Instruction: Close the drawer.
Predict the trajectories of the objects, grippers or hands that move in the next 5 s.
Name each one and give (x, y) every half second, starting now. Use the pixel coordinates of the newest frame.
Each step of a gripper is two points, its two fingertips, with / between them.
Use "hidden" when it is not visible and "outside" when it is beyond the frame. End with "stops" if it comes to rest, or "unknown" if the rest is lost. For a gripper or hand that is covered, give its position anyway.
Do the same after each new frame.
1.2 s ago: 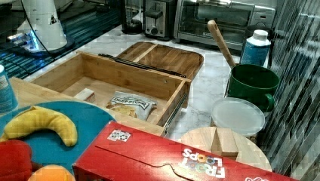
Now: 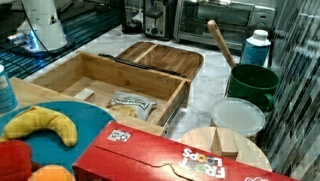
wooden drawer with black handle: (115, 93) (115, 93) (115, 93) (115, 93) (114, 94) (113, 95) (109, 99) (98, 109) (86, 121) (73, 133) (66, 140)
Deep River chip bag: (129, 107) (129, 107) (129, 107) (129, 107) (128, 108) (127, 110) (124, 114) hidden hidden hidden hidden
black robot gripper: outside outside (157, 32)/(159, 30) (162, 45)/(164, 43) (155, 55)/(157, 53) (146, 64)/(148, 62) (141, 73)/(143, 71) (136, 82)/(138, 80) (126, 93)/(128, 90) (116, 103)/(118, 101) (110, 109)/(112, 107)

